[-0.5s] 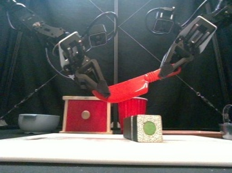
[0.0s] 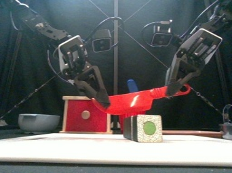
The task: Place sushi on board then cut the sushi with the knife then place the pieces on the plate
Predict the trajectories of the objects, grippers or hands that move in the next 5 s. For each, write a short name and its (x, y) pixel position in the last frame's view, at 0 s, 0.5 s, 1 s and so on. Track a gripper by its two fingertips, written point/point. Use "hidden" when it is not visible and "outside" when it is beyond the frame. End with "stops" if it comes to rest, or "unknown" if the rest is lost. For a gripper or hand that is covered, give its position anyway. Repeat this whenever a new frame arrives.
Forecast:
red plastic knife: (137, 100) (139, 103) (141, 107) (143, 111) (145, 118) (146, 120) (145, 102) (146, 97) (147, 101) (148, 110) (150, 120)
robot's left gripper: (110, 102)/(111, 99) (112, 107)/(112, 103) (112, 108)/(113, 104) (112, 112)/(113, 109) (114, 120)/(115, 118) (115, 120)/(116, 119) (114, 110)/(115, 107) (115, 100)/(115, 95) (114, 106)/(115, 102) (114, 111)/(114, 107) (111, 123)/(112, 121)
robot's right gripper: (166, 87)/(165, 88) (168, 94)/(167, 95) (170, 99)/(168, 100) (172, 106)/(171, 107) (177, 122)/(176, 123) (173, 123)/(172, 124) (173, 106)/(172, 106) (179, 91)/(178, 92) (180, 95)/(178, 97) (181, 100)/(179, 101) (185, 119)/(183, 120)

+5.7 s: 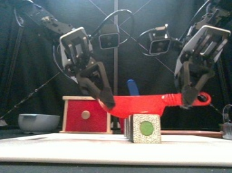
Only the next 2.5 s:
red plastic knife: (151, 105) (152, 104) (153, 103) (154, 106) (155, 116) (157, 123)
robot's left gripper: (113, 114)/(113, 110) (115, 92)/(114, 85) (113, 103)/(113, 97) (113, 110)/(113, 105) (110, 126)/(110, 122) (109, 125)/(109, 120)
robot's right gripper: (190, 111)/(188, 112) (189, 84)/(187, 86) (193, 92)/(191, 94) (194, 100)/(192, 102) (202, 121)/(200, 123) (206, 120)/(204, 121)

